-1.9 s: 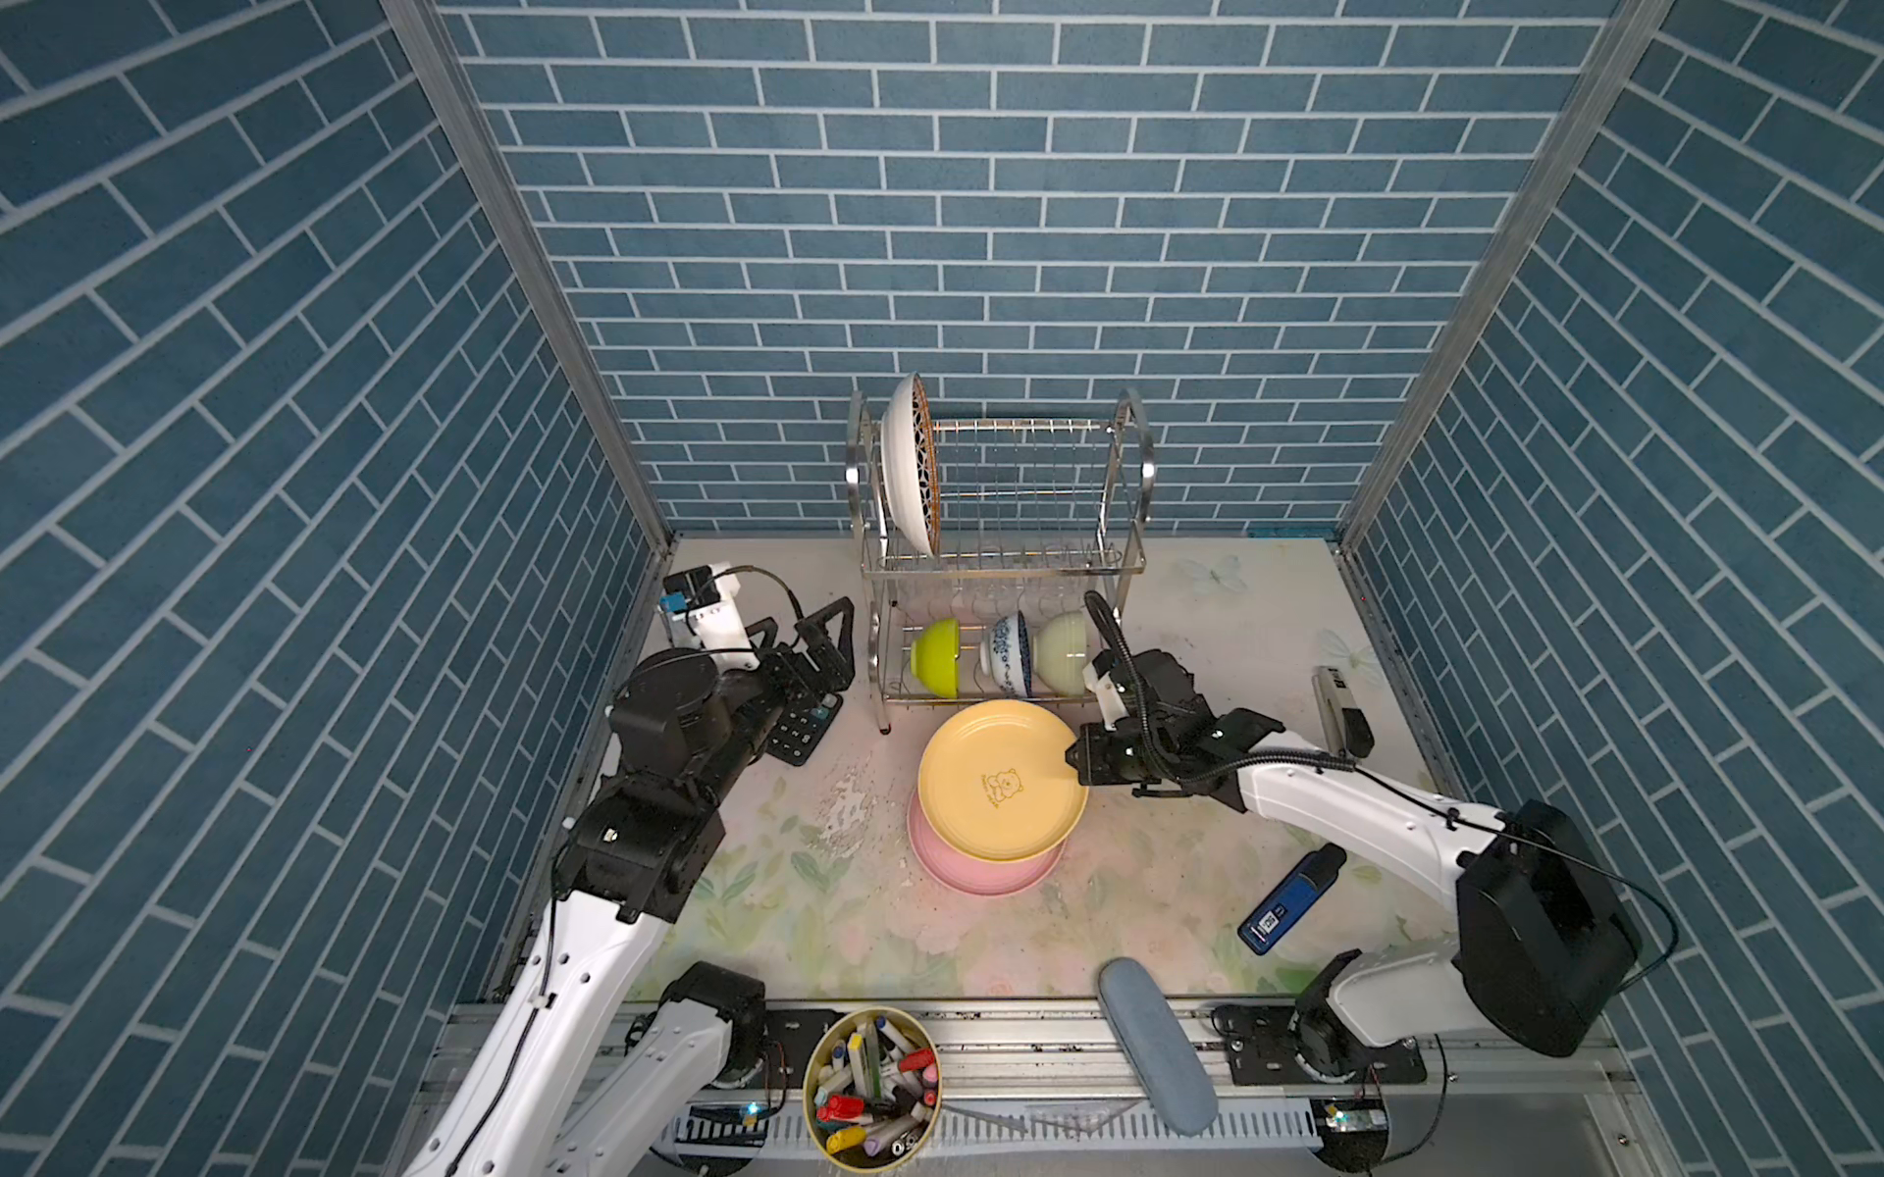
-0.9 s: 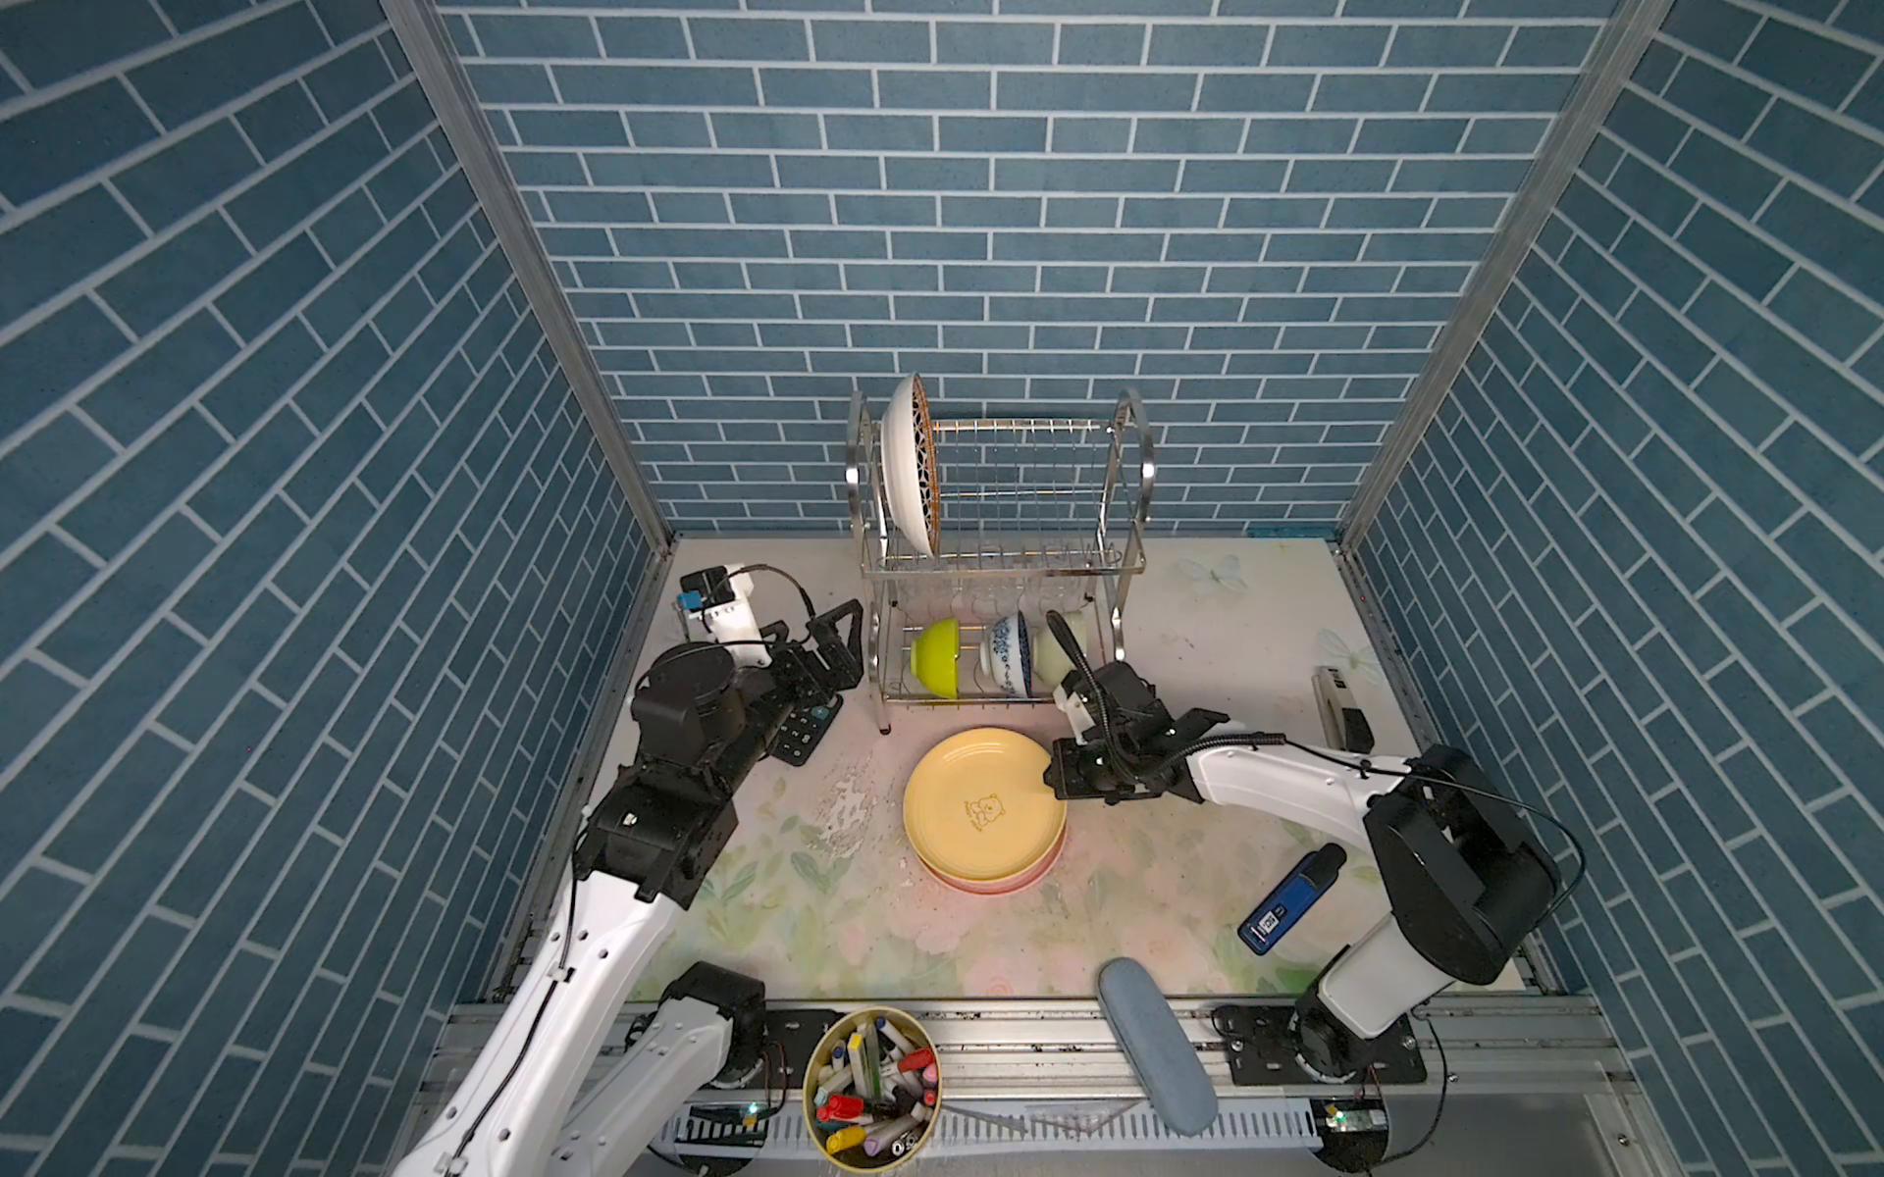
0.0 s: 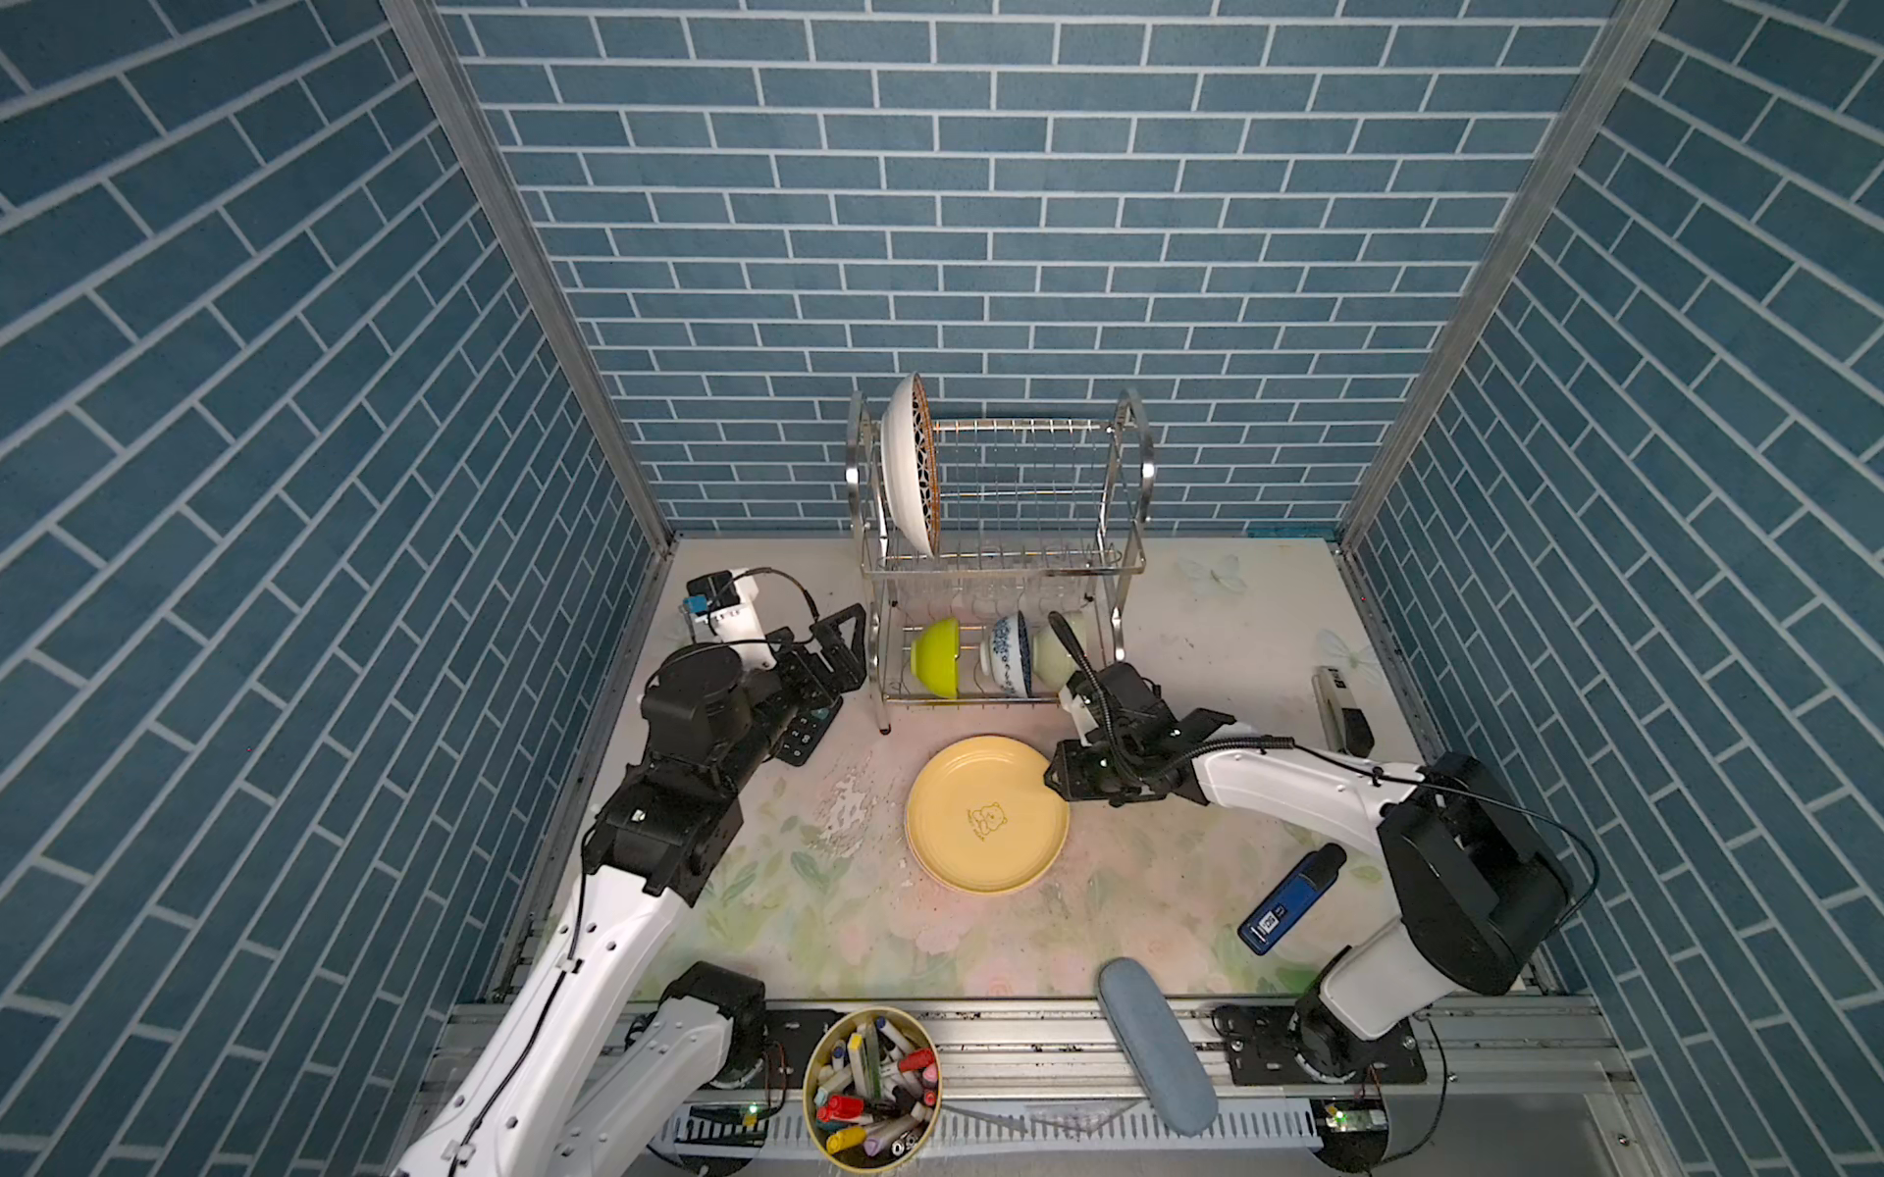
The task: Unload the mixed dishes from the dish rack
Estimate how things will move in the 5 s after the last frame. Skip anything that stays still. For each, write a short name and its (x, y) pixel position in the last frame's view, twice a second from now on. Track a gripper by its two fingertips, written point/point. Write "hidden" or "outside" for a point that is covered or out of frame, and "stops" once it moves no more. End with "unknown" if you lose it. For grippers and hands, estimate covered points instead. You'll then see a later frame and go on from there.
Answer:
robot's left gripper: (793, 630)/(861, 610) (790, 633)/(859, 613) (800, 623)/(870, 603) (814, 551)/(881, 535) (812, 518)/(864, 505) (821, 504)/(861, 495) (842, 489)/(866, 485) stops
robot's right gripper: (1044, 781)/(1063, 781) (1062, 766)/(1079, 762) (1039, 688)/(1054, 676) (1000, 576)/(1019, 562) (957, 508)/(974, 498) (927, 504)/(944, 494) (920, 487)/(938, 478) (903, 478)/(921, 470) (885, 478)/(899, 472) stops

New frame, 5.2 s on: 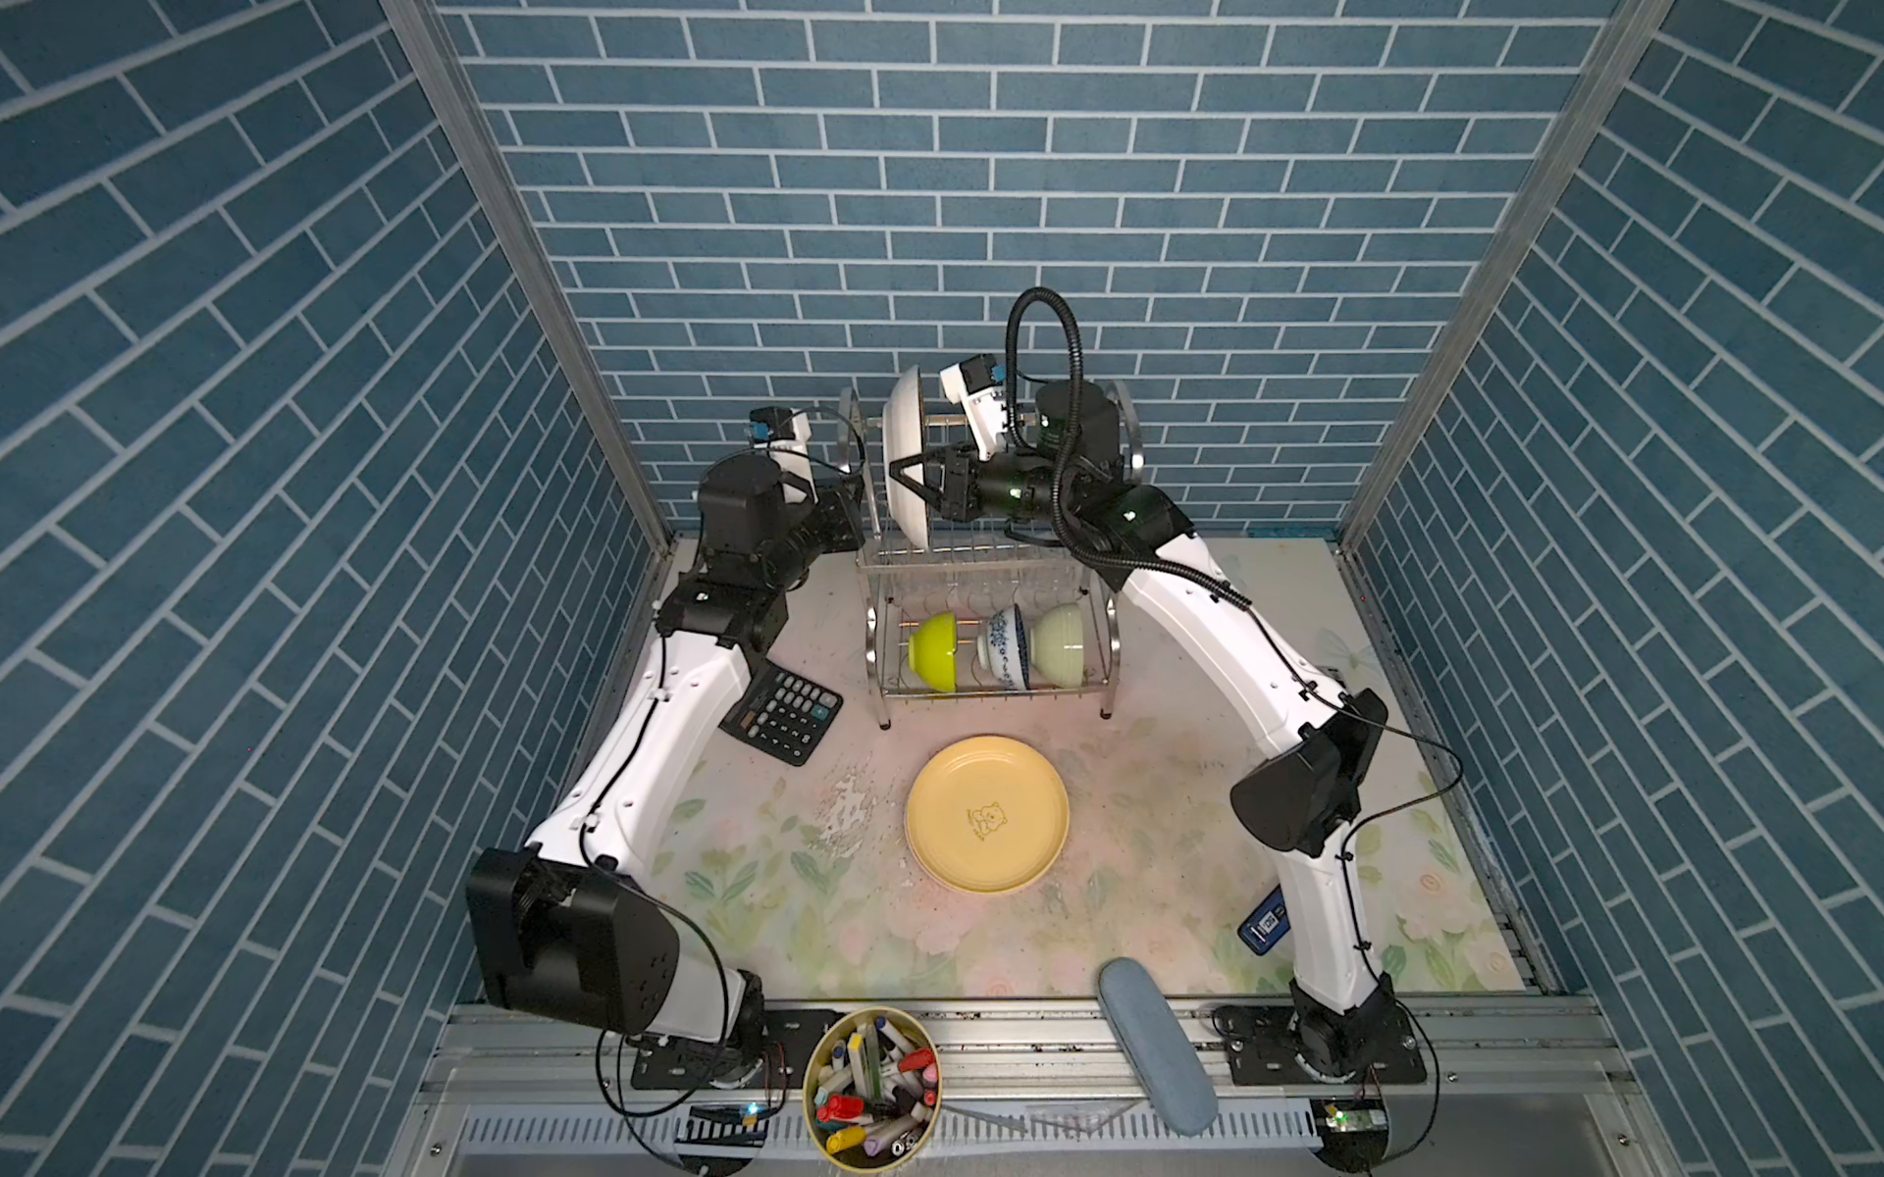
black-and-white patterned plate: (907, 459) (900, 457) (895, 456) (895, 459) (895, 465) (902, 476) (910, 488) (918, 499) (933, 556) (949, 616) (968, 648)
robot's left gripper: (845, 481)/(860, 479) (845, 482)/(860, 479) (846, 482)/(861, 480) (848, 482)/(863, 480) (848, 481)/(863, 479) (849, 481)/(864, 479) (848, 481)/(863, 479) (846, 482)/(867, 478) (828, 484)/(880, 469) (778, 474)/(840, 455) (738, 547)/(807, 520)
robot's right gripper: (885, 473)/(891, 471) (884, 474)/(889, 472) (883, 473)/(886, 471) (884, 480)/(887, 477) (885, 497)/(889, 493) (895, 518)/(899, 513) (917, 523)/(922, 518) (919, 560)/(923, 553) (941, 652)/(945, 644) (944, 723)/(948, 714) (958, 738)/(960, 729)

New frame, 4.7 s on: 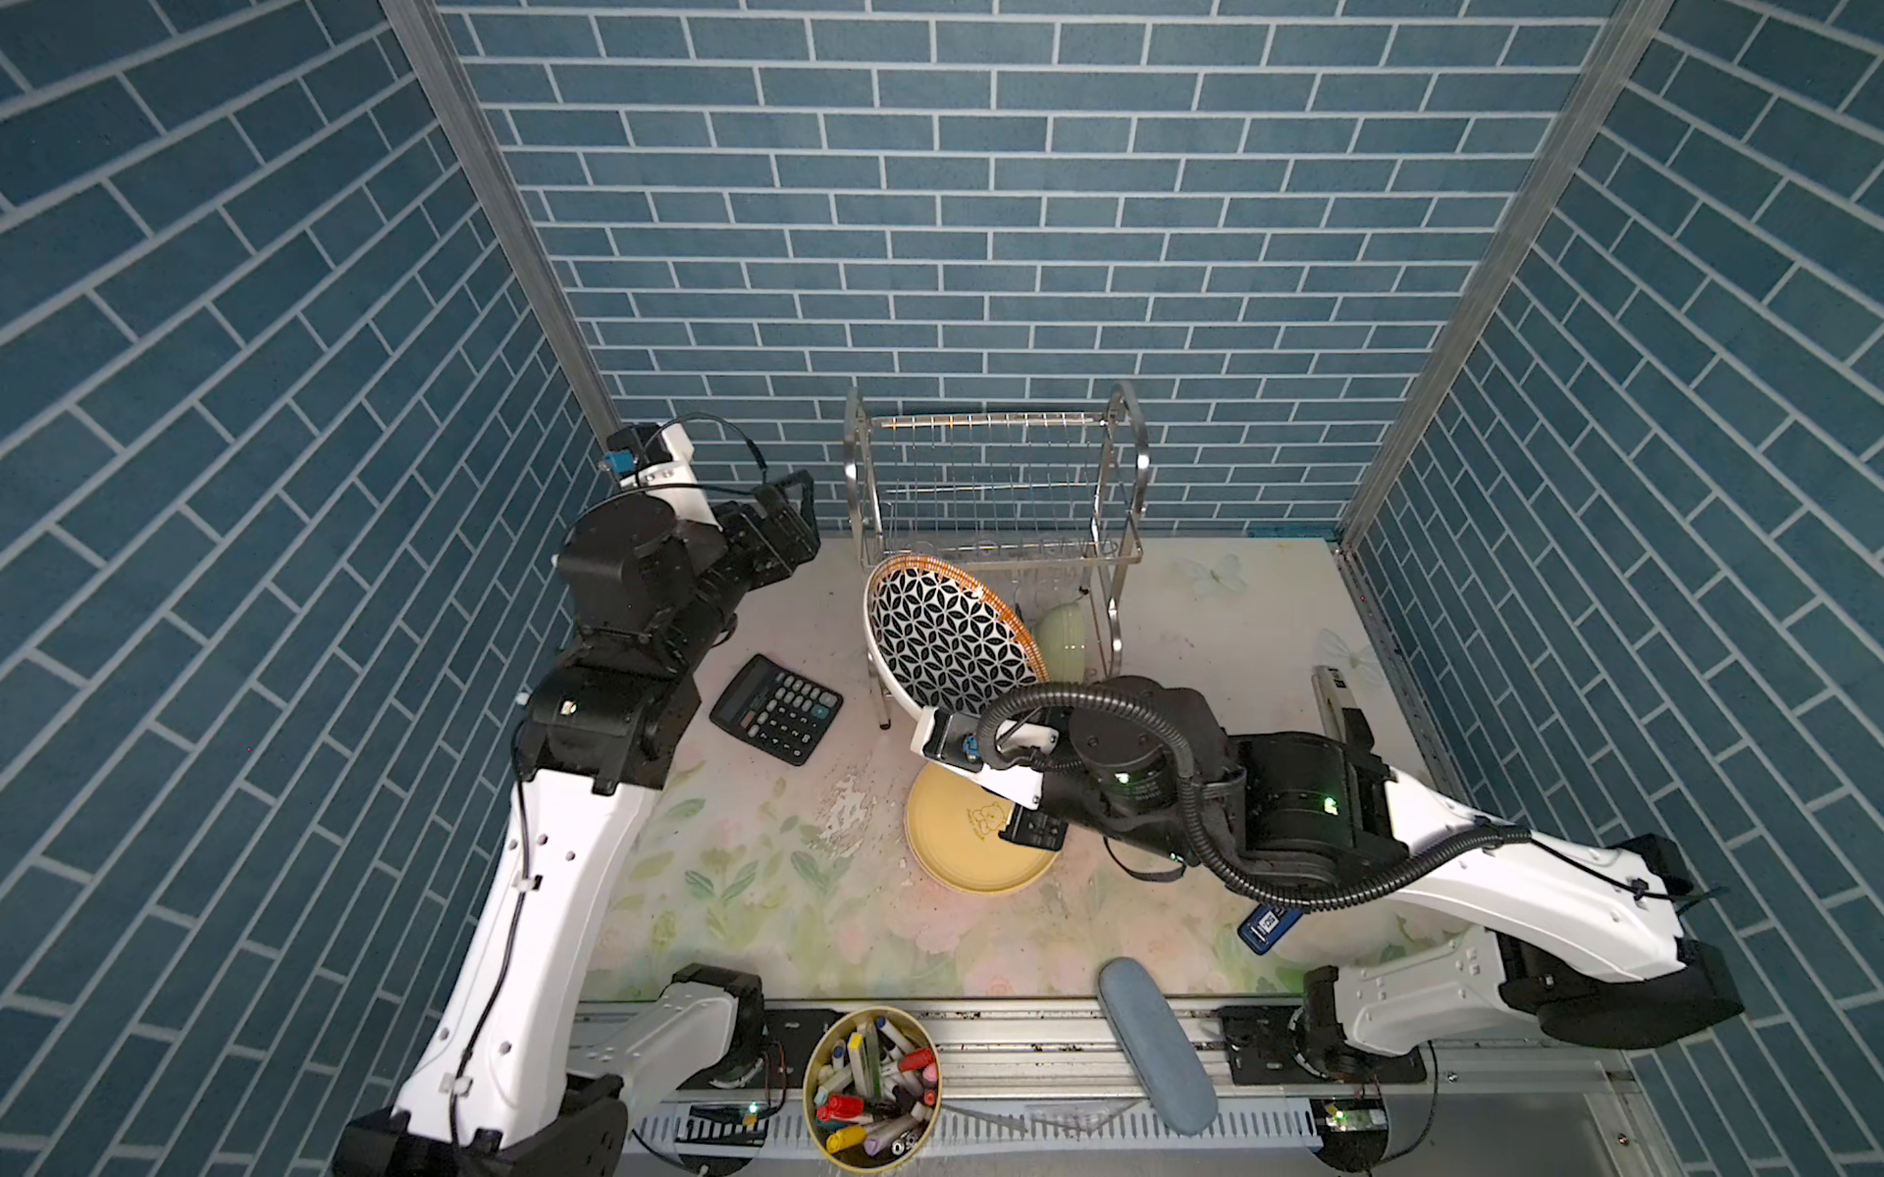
black-and-white patterned plate: (957, 644) (977, 650) (969, 679) (959, 695) (957, 702) (959, 706) (966, 694) (962, 701) (959, 722) (961, 748) (973, 778)
robot's left gripper: (740, 504)/(807, 478) (780, 576)/(842, 554) (839, 626)/(885, 610) (837, 667)/(887, 655) (872, 681)/(899, 677) (894, 673)/(901, 671) (907, 664)/(914, 662) (901, 661)/(909, 659) (890, 669)/(897, 668) (898, 713)/(905, 712) (923, 755)/(930, 754)
robot's right gripper: (950, 742)/(953, 733) (962, 747)/(964, 739) (958, 766)/(960, 757) (947, 786)/(948, 778) (942, 790)/(943, 782) (940, 789)/(942, 773) (947, 779)/(960, 727) (1001, 752)/(1025, 706) (1067, 712)/(1091, 692) (1054, 719)/(1074, 706) (1057, 734)/(1077, 724)

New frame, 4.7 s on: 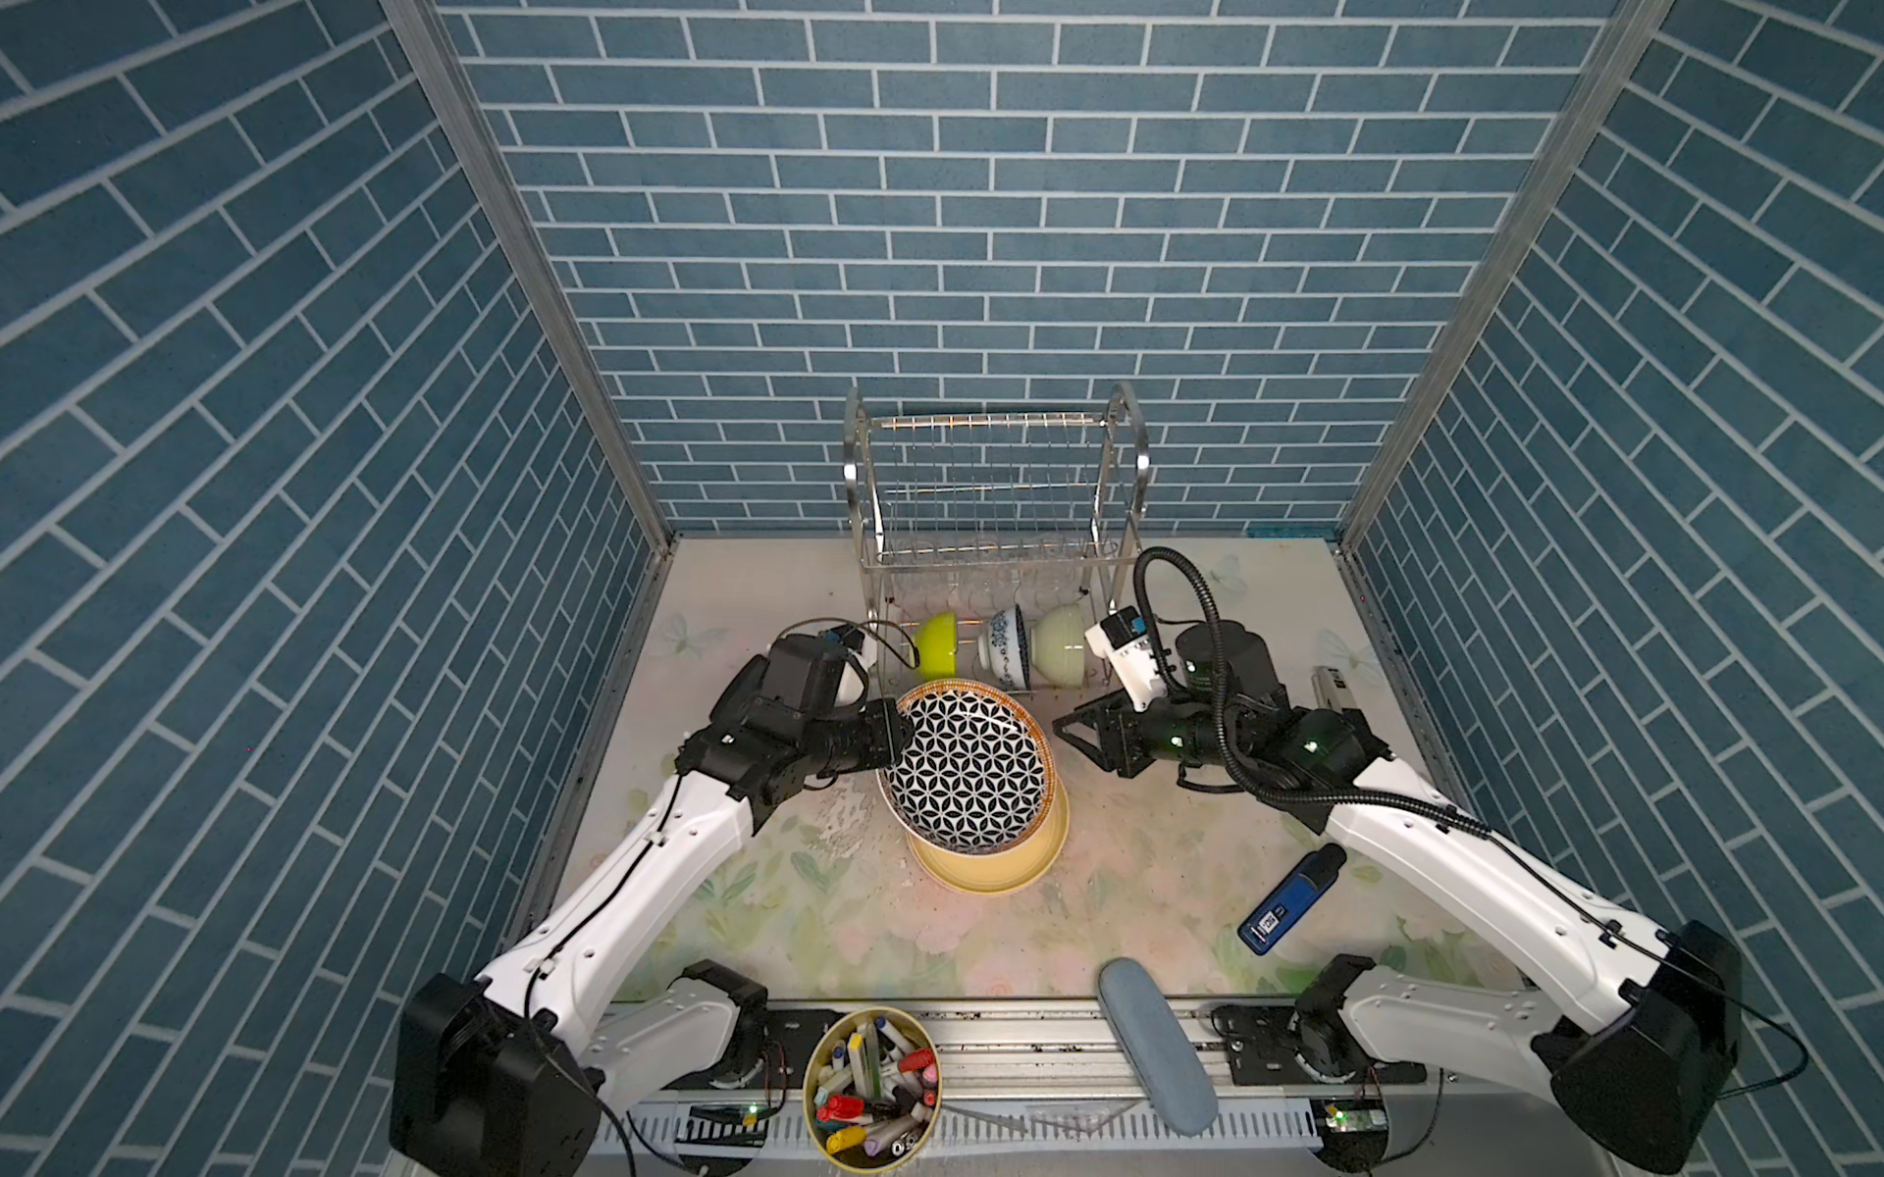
black-and-white patterned plate: (969, 768) (977, 784) (984, 800) stops
robot's left gripper: (909, 730)/(915, 729) (931, 762)/(938, 760) (928, 776)/(934, 774) (935, 777)/(942, 775) (935, 779)/(942, 777) (924, 787)/(959, 777) (892, 753)/(942, 743) (841, 725)/(900, 717) (835, 684)/(910, 678) (830, 665)/(890, 656) (845, 673)/(885, 667)
robot's right gripper: (1055, 726)/(1075, 715) (1057, 743)/(1077, 734) (1063, 753)/(1083, 744) (1062, 757)/(1082, 749) (1065, 768)/(1085, 759) (1071, 794)/(1089, 787) (1072, 792)/(1092, 785) (1080, 765)/(1108, 756) (1082, 719)/(1134, 713) (1093, 681)/(1116, 682) (1088, 635)/(1107, 636)

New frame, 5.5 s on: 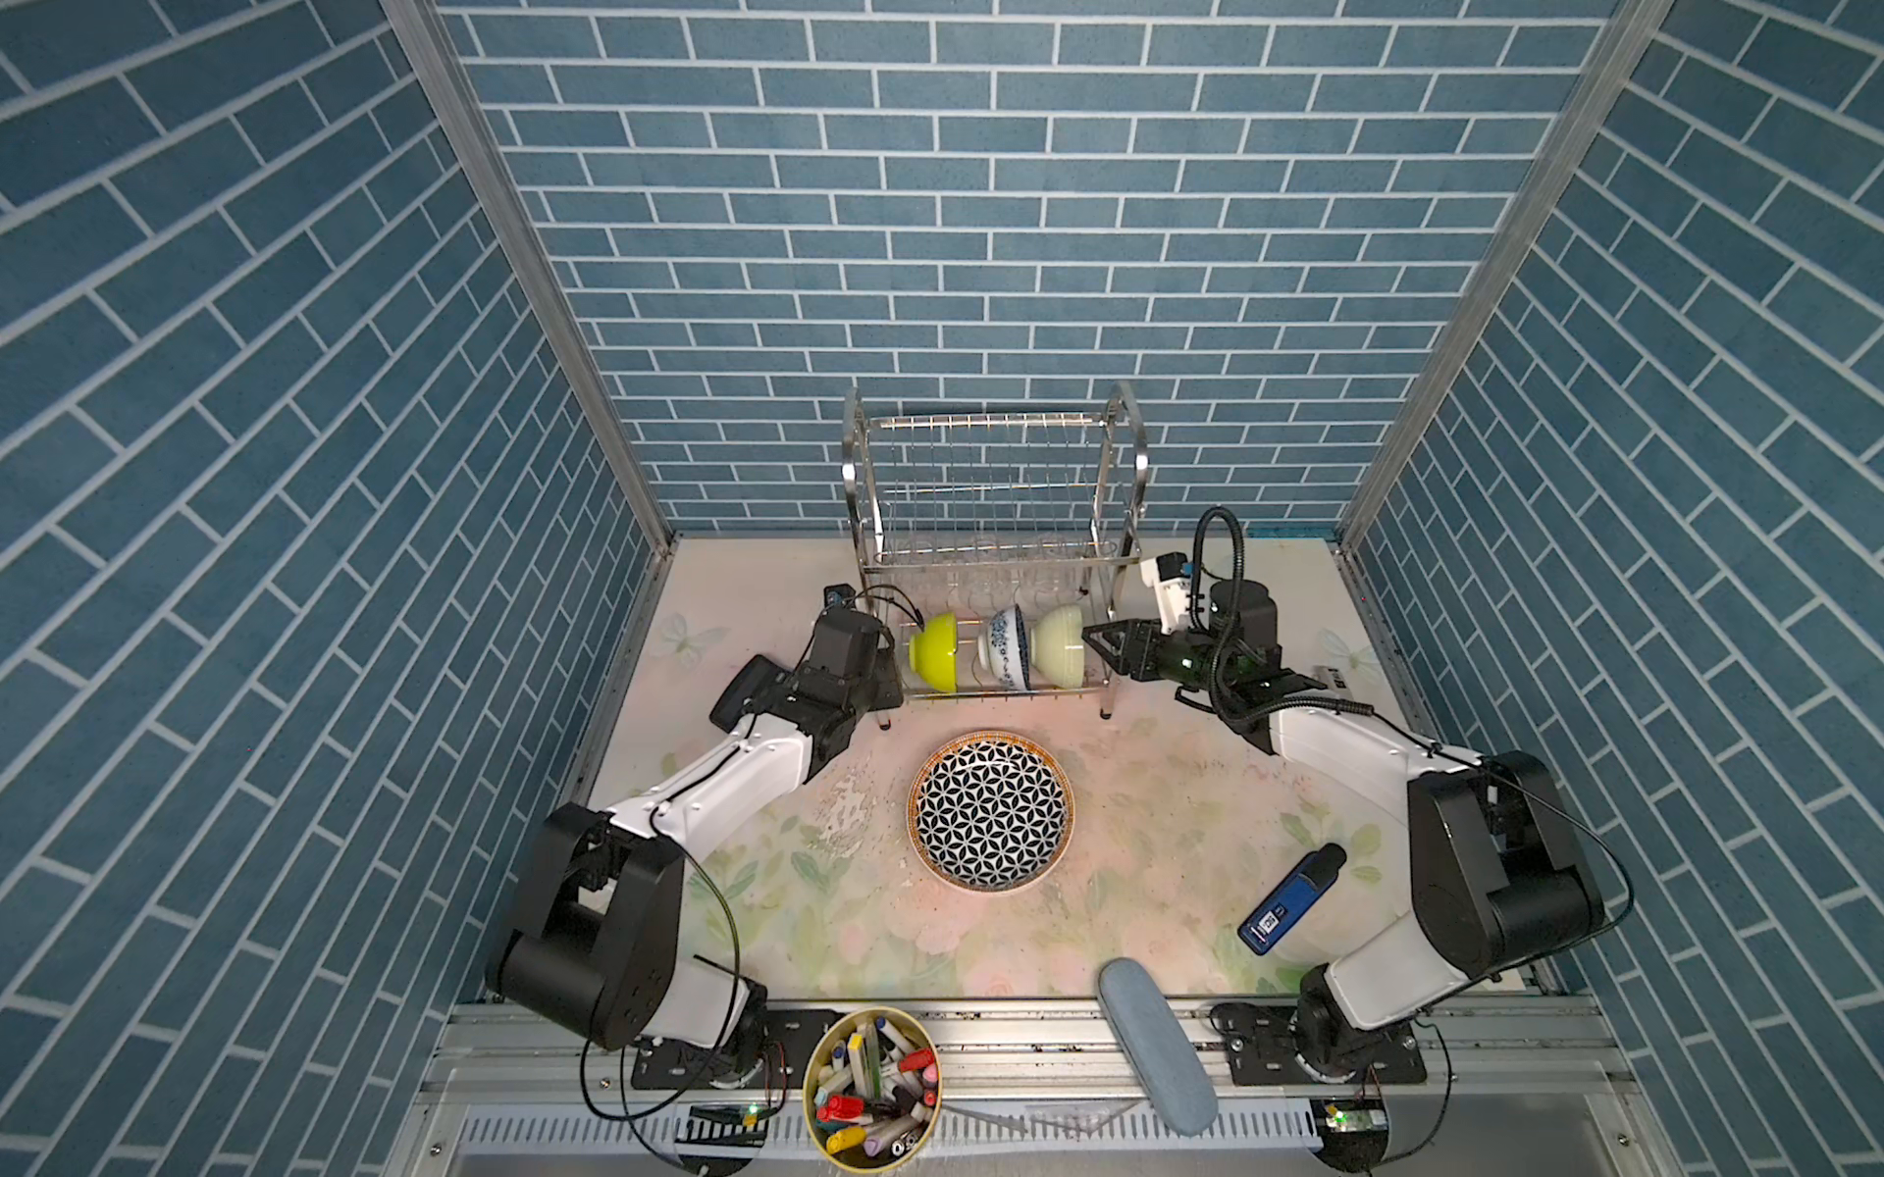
robot's right gripper: (1085, 632)/(1104, 632) (1078, 616)/(1096, 616) (1070, 616)/(1088, 617) (1067, 612)/(1086, 613) (1065, 634)/(1084, 635) (1070, 637)/(1089, 637) (1064, 635)/(1085, 637) (1052, 650)/(1069, 652) (1039, 644)/(1051, 645) stops

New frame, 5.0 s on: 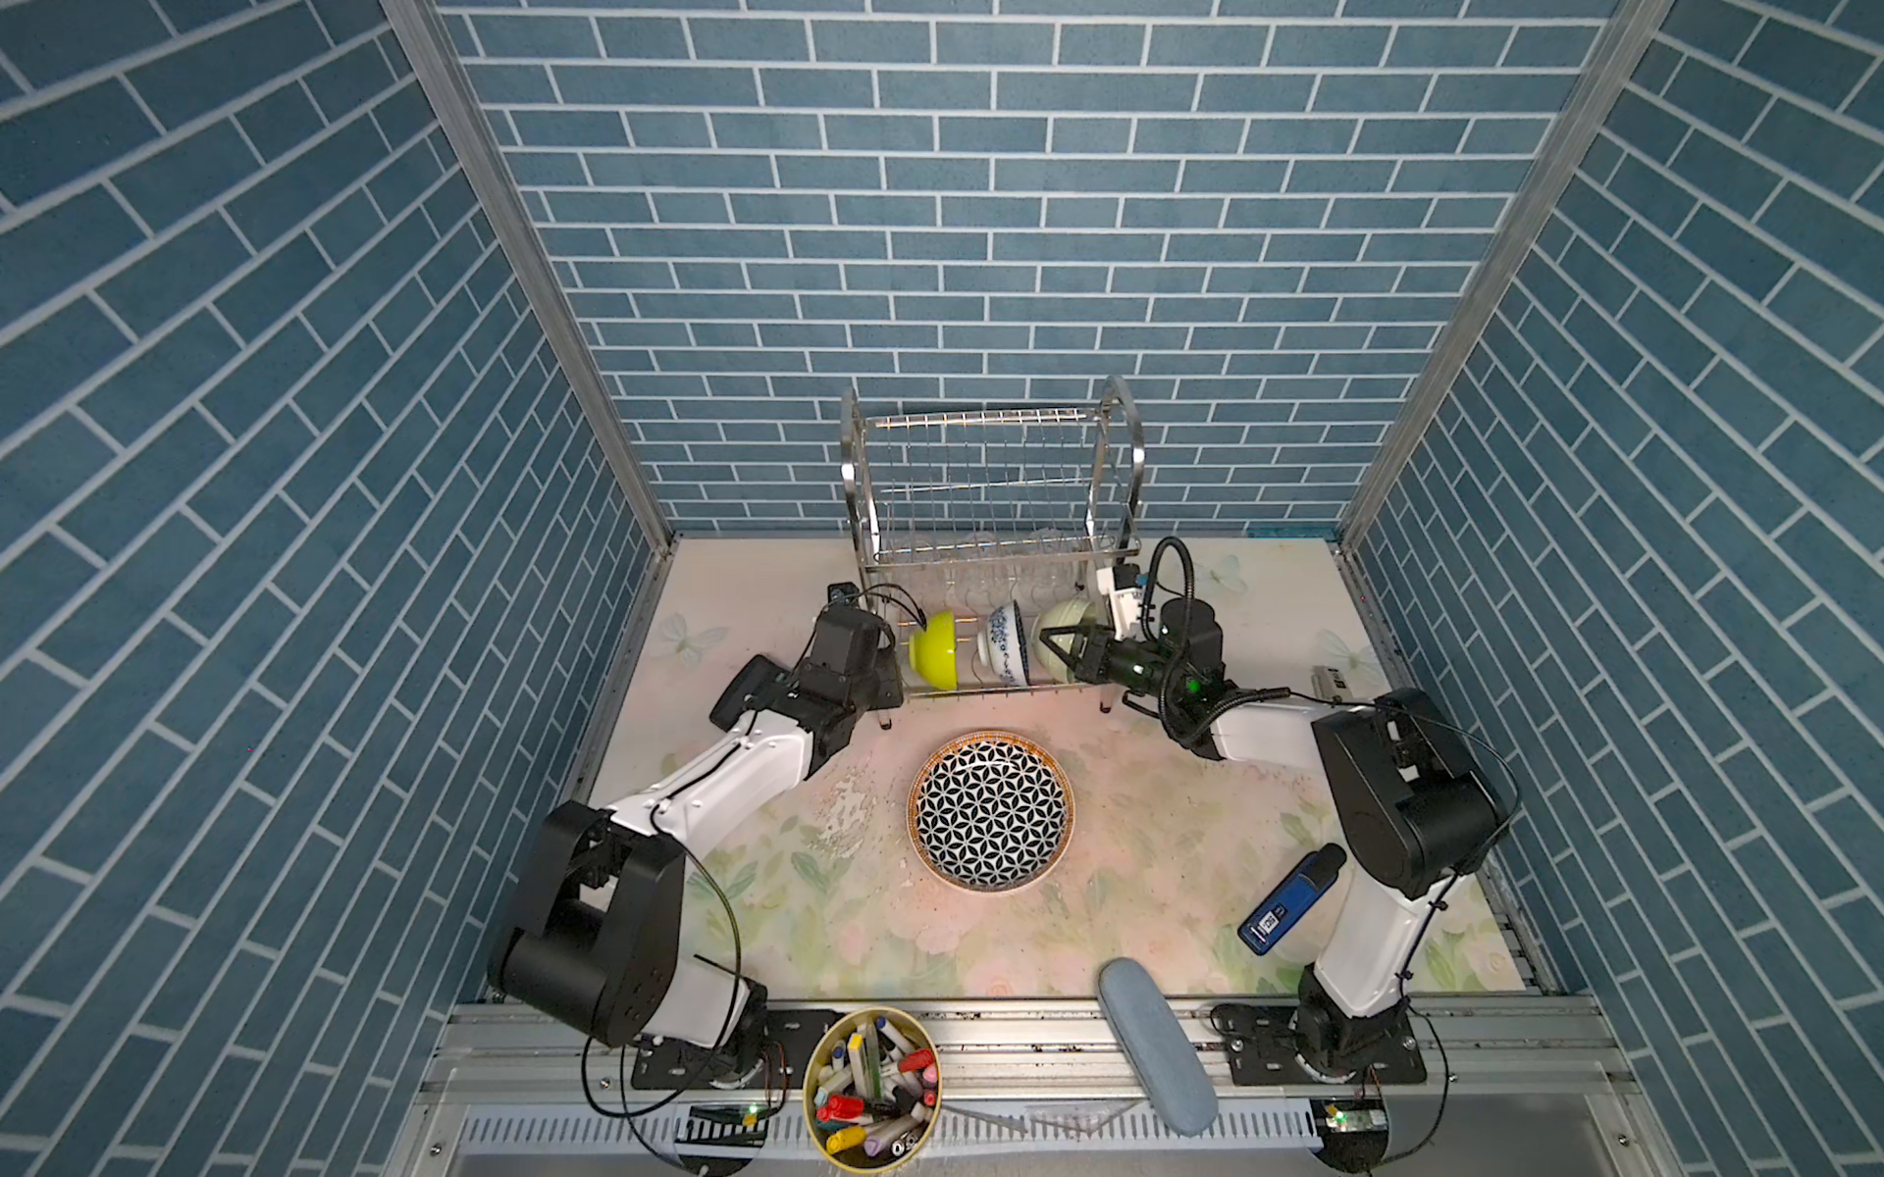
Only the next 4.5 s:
pale green bowl: (1066, 639) (1054, 639) (1062, 636) (1090, 699) (1149, 750) (1163, 774) stops
robot's right gripper: (1043, 633)/(1046, 633) (1034, 628)/(1035, 629) (1046, 615)/(1047, 616) (1062, 694)/(1065, 694) (1113, 767)/(1118, 765) (1116, 802)/(1121, 800) (1120, 807)/(1125, 804) (1118, 803)/(1123, 801) (1103, 797)/(1124, 787) (1079, 745)/(1105, 735)

